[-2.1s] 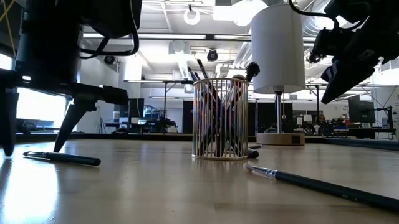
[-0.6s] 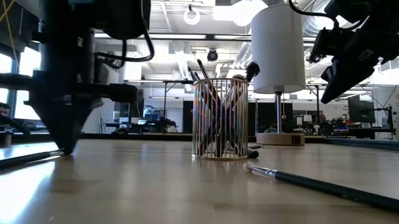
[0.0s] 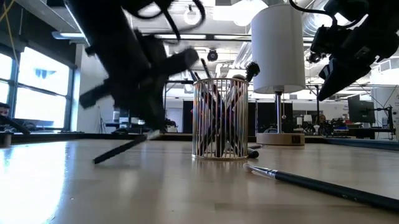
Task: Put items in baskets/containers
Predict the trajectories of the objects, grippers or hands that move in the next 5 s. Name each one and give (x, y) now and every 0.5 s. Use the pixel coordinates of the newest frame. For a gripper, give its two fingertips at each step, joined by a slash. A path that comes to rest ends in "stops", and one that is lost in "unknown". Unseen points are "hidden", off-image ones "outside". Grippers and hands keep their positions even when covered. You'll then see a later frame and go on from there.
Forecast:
black makeup brush with silver ferrule: (128, 147) (158, 55) (199, 35) (234, 24) (228, 50) (224, 84) (223, 98) (221, 109) (220, 117) stops
robot's left gripper: (160, 132)/(160, 132) (175, 34)/(175, 34) (220, 4)/(220, 4) outside (231, 15)/(231, 15) (236, 60)/(236, 59) (241, 58)/(245, 49) (232, 25)/(241, 9) (182, 49)/(194, 40) (157, 83)/(157, 83) (127, 85)/(127, 85)
robot's right gripper: (319, 99)/(319, 99) (316, 98)/(316, 98) (310, 92)/(310, 92) (307, 90)/(307, 90) (308, 89)/(308, 89) (307, 88)/(307, 88) (306, 88)/(306, 88) (306, 88)/(306, 88) (302, 84)/(302, 84) (291, 76)/(291, 76) (244, 83)/(244, 83)

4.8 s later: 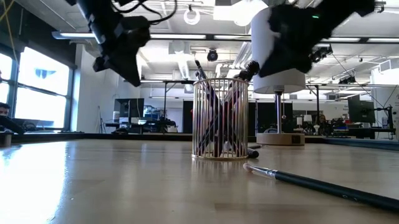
robot's left gripper: (139, 86)/(139, 86) (121, 83)/(121, 83) stops
robot's right gripper: (260, 76)/(260, 76) (260, 109)/(260, 109) (260, 128)/(270, 129) (265, 143)/(275, 145) (268, 150)/(278, 151) (271, 142)/(281, 143) (269, 143)/(278, 144) (274, 152)/(280, 152) (273, 151)/(273, 151) (255, 139)/(255, 139) (271, 135)/(271, 135)

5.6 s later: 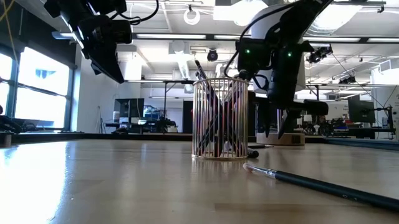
thin black makeup brush: (254, 147) (255, 147) (257, 147) (267, 147) (273, 115) (277, 61) (261, 32) (227, 47) (227, 87) (229, 105) (229, 105)
thick black makeup brush: (241, 151) (243, 151) (248, 151) (252, 151) stops
robot's left gripper: (122, 82)/(122, 82) (122, 81)/(122, 81) (121, 82)/(121, 82) (122, 82)/(122, 82) (119, 83)/(119, 83) (119, 80)/(119, 80) (121, 82)/(121, 82) (129, 77)/(129, 77) (128, 78)/(128, 78) (128, 78)/(128, 78) (130, 81)/(130, 81)
robot's right gripper: (270, 136)/(279, 138) (272, 147)/(277, 147) (274, 148)/(274, 148) (263, 143)/(263, 143) (248, 106)/(248, 106) (252, 39)/(252, 39) outside (212, 2)/(212, 2) (210, 39)/(209, 40) (224, 22)/(223, 28) (262, 41)/(262, 41)

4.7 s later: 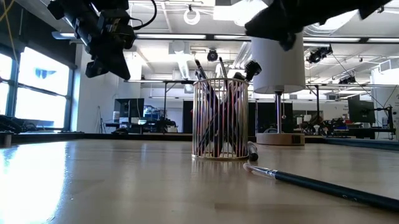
robot's left gripper: (128, 78)/(128, 78) (130, 81)/(130, 81) (129, 78)/(129, 78) (124, 74)/(124, 74) (136, 61)/(136, 61) (136, 73)/(136, 73) (100, 93)/(100, 93) (77, 80)/(77, 80) (73, 78)/(73, 78) (56, 77)/(56, 77) (53, 77)/(53, 77)
robot's right gripper: (242, 25)/(243, 31) (261, 45)/(261, 45) (291, 80)/(291, 80) (343, 126)/(343, 126) (352, 124)/(352, 124) (344, 106)/(344, 107) (309, 87)/(309, 87) (277, 77)/(277, 77) (264, 39)/(264, 39) (263, 108)/(263, 108) (246, 127)/(246, 127)

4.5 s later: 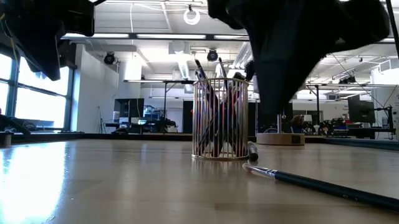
long black brush with pale bristles: (330, 188) (330, 188) (330, 188) (330, 188) (331, 188) (333, 187) (335, 167) (326, 91) (282, 43) (245, 33) (232, 64)
robot's left gripper: (56, 77)/(56, 77) (53, 77)/(53, 77) (54, 77)/(54, 77) (54, 77)/(54, 77) (56, 76)/(56, 76) (57, 75)/(57, 75) (51, 74)/(51, 74) (50, 74)/(50, 74) (72, 77)/(72, 77) (83, 80)/(83, 80) (89, 78)/(89, 78)
robot's right gripper: (263, 108)/(263, 108) (246, 127)/(246, 127) (236, 135)/(236, 135) (230, 134)/(242, 135) (237, 182)/(252, 182) (245, 185)/(247, 185) (257, 175)/(257, 175) (231, 52)/(231, 52) (260, 17)/(260, 17) outside (228, 10)/(228, 10)

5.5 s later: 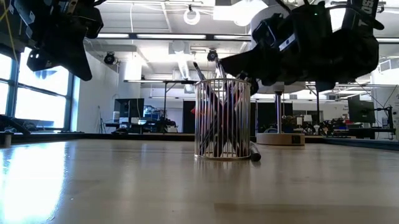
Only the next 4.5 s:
thick black makeup brush: (253, 151) (253, 151) (253, 151) (253, 151) (253, 151) (253, 151) (253, 151) (254, 151) (257, 152) (277, 151)
robot's left gripper: (89, 78)/(89, 78) (88, 78)/(88, 78) (81, 82)/(81, 82) (79, 56)/(79, 56) (74, 52)/(74, 52) (68, 56)/(68, 56) (66, 56)/(66, 56) stops
robot's right gripper: (216, 61)/(216, 61) (219, 50)/(215, 57) (249, 39)/(249, 40) (238, 46)/(238, 46) (240, 87)/(241, 87) (256, 118)/(263, 118) (249, 141)/(266, 142) (247, 151)/(260, 152) (254, 152)/(256, 152) (265, 147)/(265, 147)

